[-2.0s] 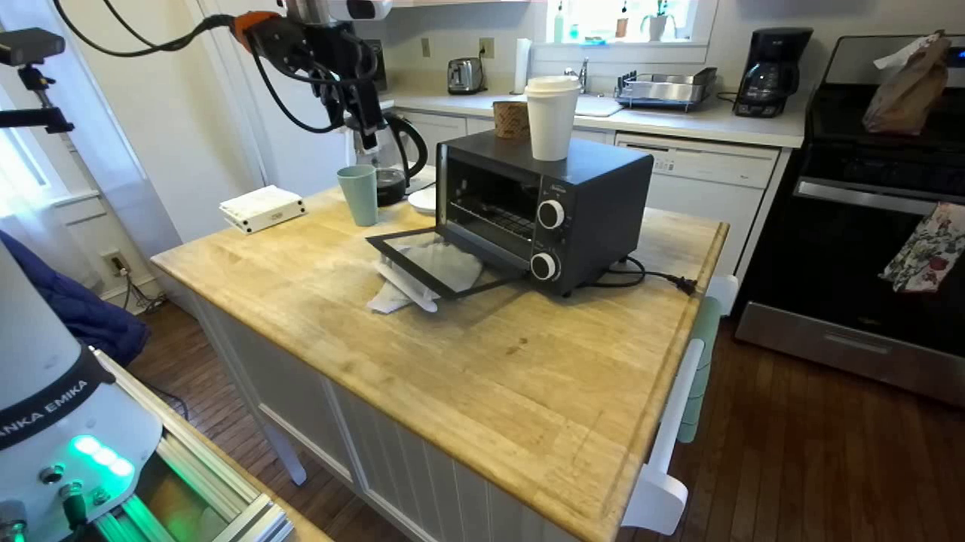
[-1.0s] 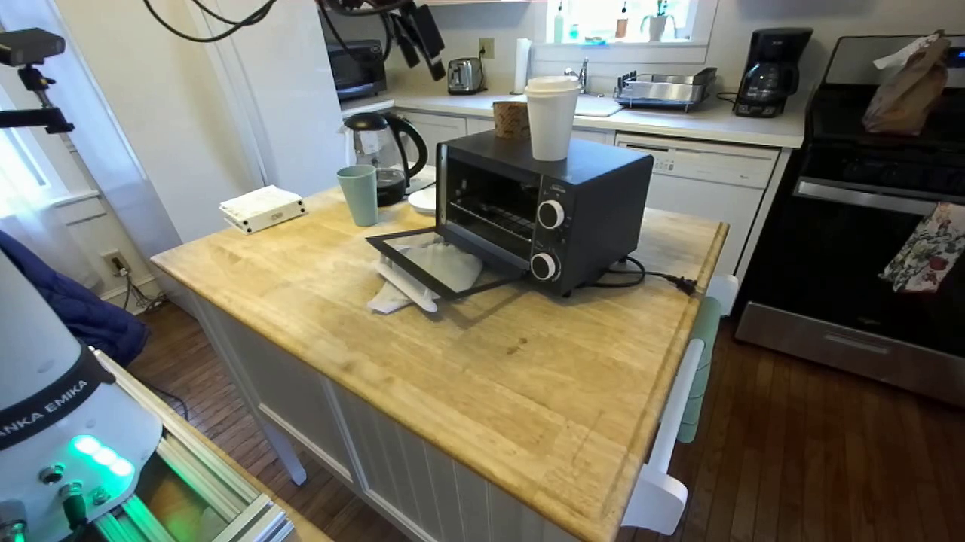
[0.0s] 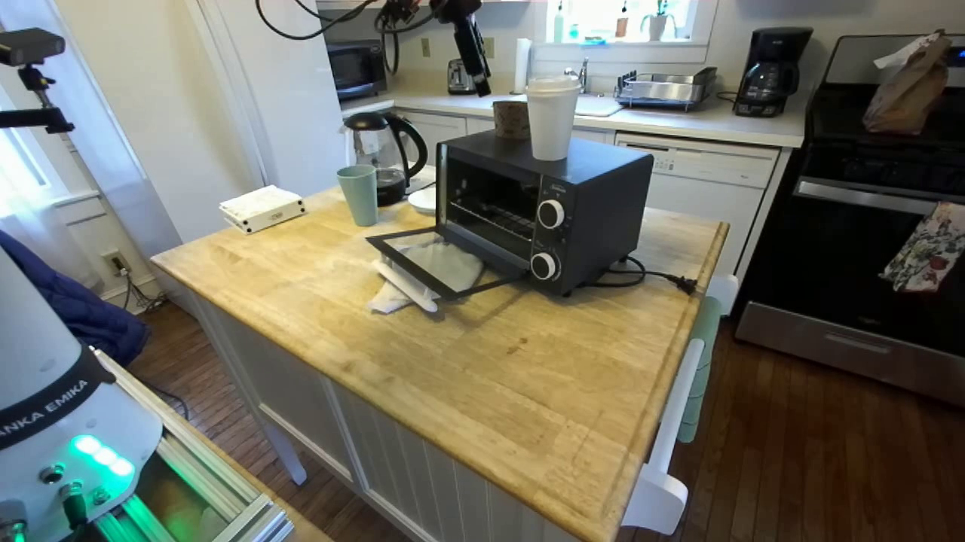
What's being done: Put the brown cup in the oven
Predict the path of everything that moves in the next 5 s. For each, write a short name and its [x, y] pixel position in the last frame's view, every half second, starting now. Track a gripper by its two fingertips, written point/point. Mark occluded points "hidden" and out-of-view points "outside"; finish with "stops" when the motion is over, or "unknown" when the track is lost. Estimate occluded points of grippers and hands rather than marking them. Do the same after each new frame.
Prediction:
brown cup: [514, 120] [514, 120] [514, 120] [514, 120] [513, 119] [499, 119] [471, 119] [444, 154] [439, 209] [445, 221] [450, 215]
gripper: [485, 93]/[485, 77] [478, 121]/[494, 102] [476, 113]/[499, 92] [495, 123]/[512, 105] [504, 125]/[511, 118] [502, 122]/[502, 121] [469, 101]/[469, 101] [442, 157]/[442, 157] [430, 216]/[431, 216] [436, 226]/[436, 226] [443, 222]/[444, 222]

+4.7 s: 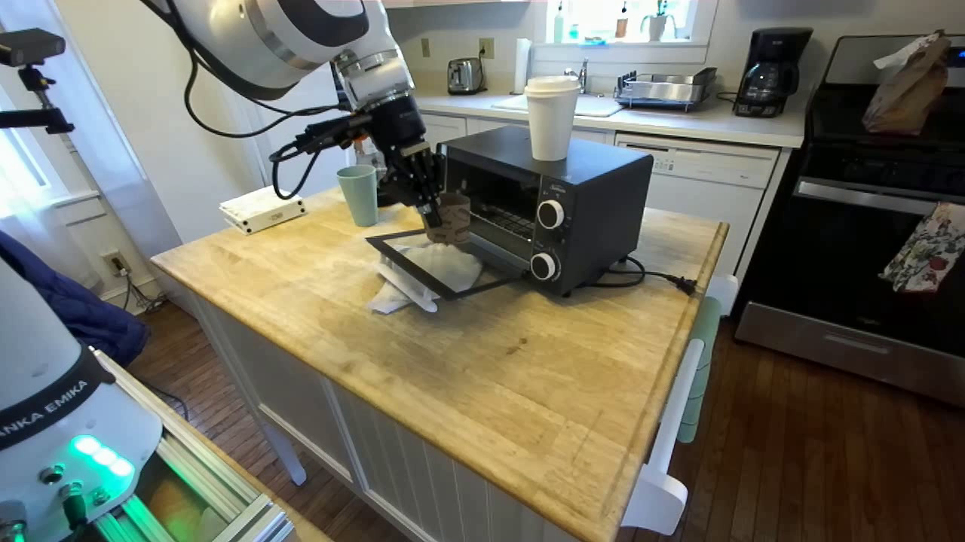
brown cup: [446, 218] [453, 209] [456, 203] [456, 202] [463, 194] [472, 192] [481, 193] stops
gripper: [439, 224]/[439, 224] [448, 215]/[449, 215] [455, 208]/[456, 207] [449, 213]/[449, 213] [463, 194]/[463, 193] [468, 202]/[469, 202] [477, 199]/[477, 199] [483, 206]/[483, 205] [486, 194]/[486, 194] stops

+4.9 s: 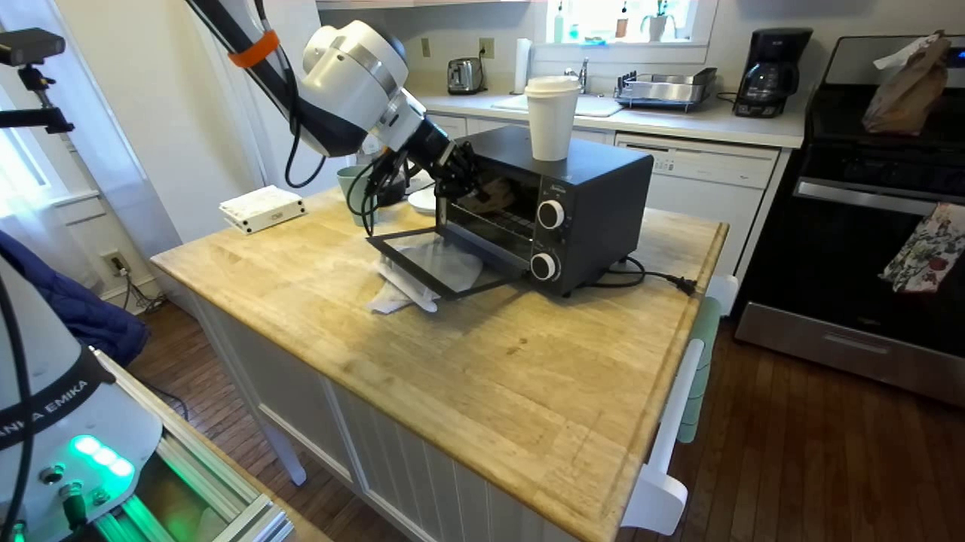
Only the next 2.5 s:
gripper: [486, 198]/[486, 197] [480, 193]/[480, 192] [472, 183]/[473, 183] [469, 206]/[473, 191] [462, 203]/[466, 171] [446, 180]/[444, 145]

